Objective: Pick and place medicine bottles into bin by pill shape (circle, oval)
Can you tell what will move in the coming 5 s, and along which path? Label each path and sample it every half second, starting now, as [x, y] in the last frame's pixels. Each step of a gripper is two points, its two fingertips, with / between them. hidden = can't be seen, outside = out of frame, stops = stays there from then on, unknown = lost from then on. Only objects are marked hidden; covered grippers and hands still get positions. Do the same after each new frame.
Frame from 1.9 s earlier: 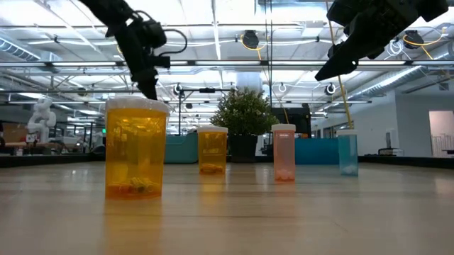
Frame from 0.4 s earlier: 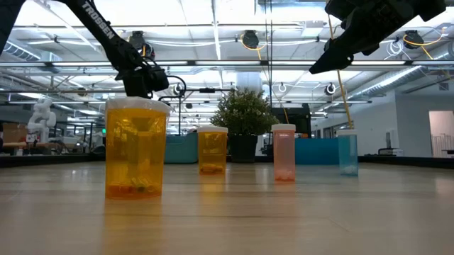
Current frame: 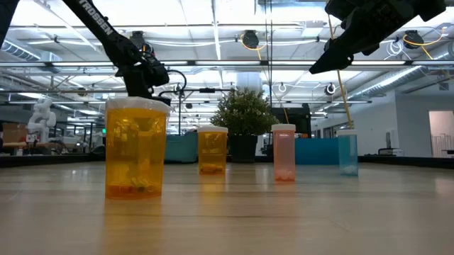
robot's left gripper: [149, 137]/[153, 142] [152, 128]/[157, 132] [158, 104]/[163, 105] [159, 99]/[160, 96] [154, 85]/[148, 79] [145, 79]/[136, 69] [139, 80]/[130, 71] stops
robot's right gripper: [321, 60]/[311, 72] [322, 60]/[312, 72] [322, 60]/[312, 73] [332, 68]/[321, 84] [305, 67]/[300, 79] [254, 69]/[255, 79] [242, 67]/[244, 78] [221, 94]/[225, 103] [207, 114]/[210, 121] [207, 123]/[210, 128] [209, 142]/[211, 144]

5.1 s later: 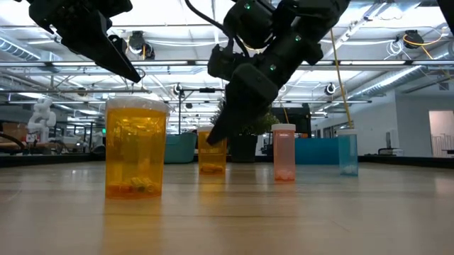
medium amber pill bottle: [212, 150] [213, 149] [238, 96] [275, 83] [294, 111] [301, 132] [303, 140] hidden hidden hidden hidden
robot's left gripper: [140, 81]/[129, 74] [143, 78]/[132, 71] [145, 79]/[136, 72] [150, 73]/[141, 65] [153, 71]/[144, 63] [153, 72]/[145, 64] [154, 71]/[145, 63] [156, 68]/[148, 60] [157, 68]/[148, 59] [158, 65]/[150, 56] [155, 65]/[145, 53]
robot's right gripper: [210, 142]/[212, 144] [211, 139]/[211, 141] [237, 87]/[235, 92] [273, 78]/[275, 80] [291, 106]/[295, 107] [299, 127]/[304, 127] [302, 138]/[307, 136] [302, 145]/[307, 143] [300, 143]/[307, 142] [305, 126]/[312, 125] [313, 92]/[318, 94]

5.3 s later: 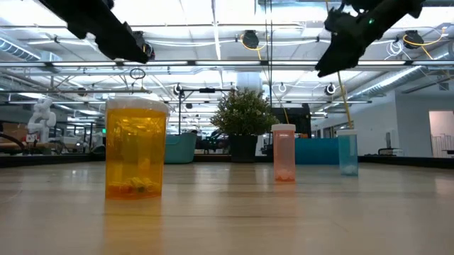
small amber pill bottle: hidden hidden hidden hidden hidden hidden hidden hidden [163, 113] [168, 105] [161, 125]
robot's left gripper: [147, 59]/[132, 42] [104, 69]/[74, 44] [135, 96]/[124, 88] [156, 131]/[148, 135] [154, 135]/[144, 136] [154, 136]/[144, 138] [155, 140]/[148, 142] [154, 141]/[148, 142] [165, 114]/[161, 116] [174, 92]/[174, 94] [164, 130]/[164, 132]
robot's right gripper: [315, 69]/[318, 76] [327, 70]/[322, 80] [327, 58]/[319, 70] [325, 61]/[318, 71] [325, 61]/[318, 71] [325, 61]/[318, 71] [325, 61]/[318, 71] [325, 61]/[318, 71] [325, 61]/[318, 70] [323, 59]/[317, 69] [322, 66]/[315, 75]

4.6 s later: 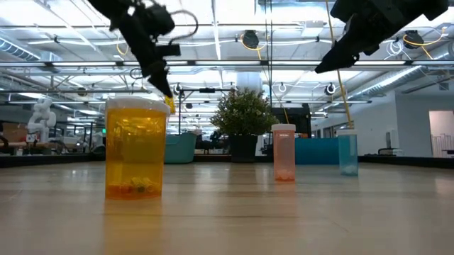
small amber pill bottle: [169, 103] [161, 125] hidden hidden hidden hidden hidden hidden hidden hidden hidden
robot's left gripper: [171, 98]/[171, 100] [164, 136]/[164, 138] [161, 140]/[163, 143] [162, 141]/[163, 143] [161, 141]/[163, 144] [161, 141]/[162, 144] [159, 134]/[161, 139] [163, 92]/[167, 93] [197, 53]/[194, 48] [234, 57]/[230, 50] [275, 82]/[274, 78]
robot's right gripper: [323, 62]/[316, 72] [322, 66]/[315, 75] [322, 66]/[315, 75] [322, 66]/[315, 75] [322, 66]/[315, 75] [322, 66]/[315, 75] [322, 66]/[315, 75] [338, 69]/[330, 83] [384, 83]/[371, 99] [388, 112]/[375, 122] [396, 106]/[379, 115]

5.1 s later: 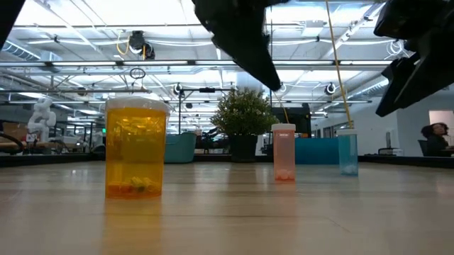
pink pill bottle: [284, 152] [284, 152] [284, 152] [284, 152] [284, 150] [284, 147] [254, 107] [211, 77] [187, 103] [182, 130] hidden
robot's left gripper: [278, 90]/[277, 87] [284, 106]/[281, 104] [288, 124]/[285, 127] [288, 125]/[286, 127] [287, 140]/[284, 144] [288, 135]/[286, 138] [257, 97]/[254, 97] [212, 63]/[210, 62] [188, 100]/[189, 101] [184, 131]/[186, 133] [180, 143]/[182, 145]
robot's right gripper: [397, 105]/[380, 114] [399, 104]/[381, 114] [399, 103]/[381, 113] [399, 103]/[381, 113] [406, 101]/[386, 112] [406, 101]/[385, 112] [404, 99]/[384, 111] [363, 80]/[354, 89] [352, 76]/[344, 82] [342, 79]/[336, 83] [342, 78]/[336, 83]

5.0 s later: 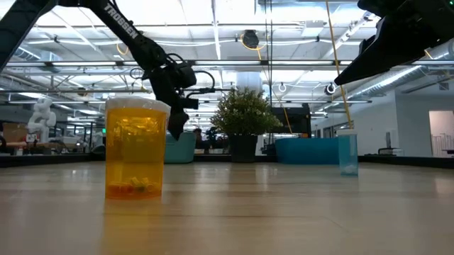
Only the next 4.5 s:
robot's left gripper: [180, 143]/[182, 145] [177, 146]/[180, 149] [177, 138]/[180, 142] [175, 105]/[179, 107] [173, 90]/[174, 90] [173, 81]/[170, 78] [162, 80]/[154, 75] [171, 72]/[164, 67] [178, 67]/[174, 61] [183, 63]/[179, 56]
robot's right gripper: [342, 78]/[336, 83] [342, 78]/[336, 83] [342, 78]/[337, 83] [346, 79]/[339, 86] [357, 84]/[345, 91] [361, 87]/[348, 94] [368, 99]/[358, 102] [381, 130]/[372, 130] [378, 151]/[368, 150] [374, 162]/[363, 162]

